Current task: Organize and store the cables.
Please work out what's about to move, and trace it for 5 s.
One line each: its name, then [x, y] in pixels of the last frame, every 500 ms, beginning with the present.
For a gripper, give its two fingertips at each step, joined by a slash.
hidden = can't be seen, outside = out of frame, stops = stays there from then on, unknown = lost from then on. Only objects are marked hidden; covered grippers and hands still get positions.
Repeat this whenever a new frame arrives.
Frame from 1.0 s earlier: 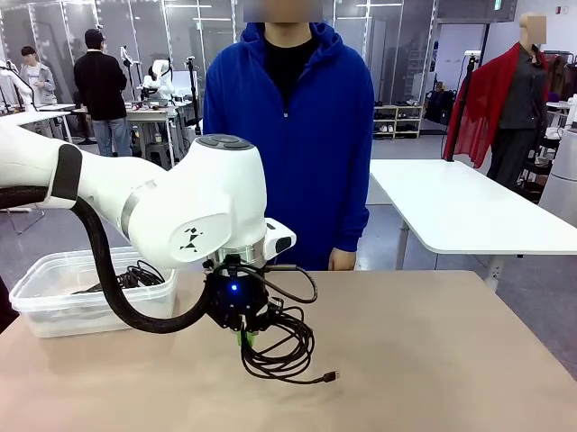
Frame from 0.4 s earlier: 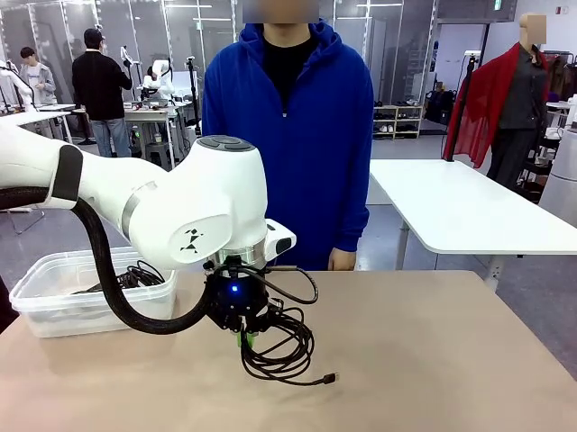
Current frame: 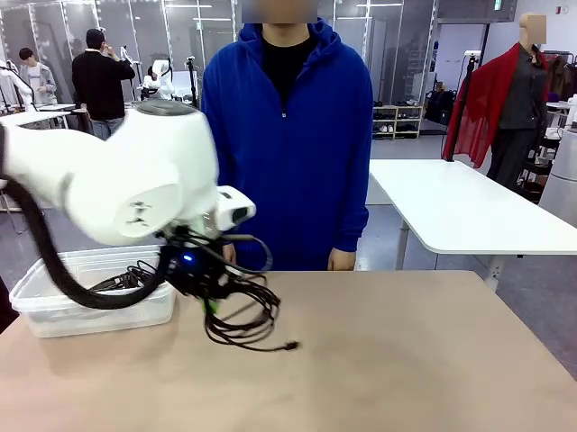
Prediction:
coiled black cable: [243, 313] [177, 273] [132, 254] [127, 252] [123, 250] [124, 261] [123, 274] [122, 280] stops
robot's left gripper: [221, 312]/[216, 311] [155, 271]/[150, 271] [104, 253]/[98, 254] [93, 243]/[88, 244] [95, 248]/[89, 249] [100, 273]/[95, 274] [101, 294]/[96, 296] [113, 301]/[98, 308] [111, 275]/[87, 286] [102, 256]/[60, 269] [101, 260]/[56, 270]

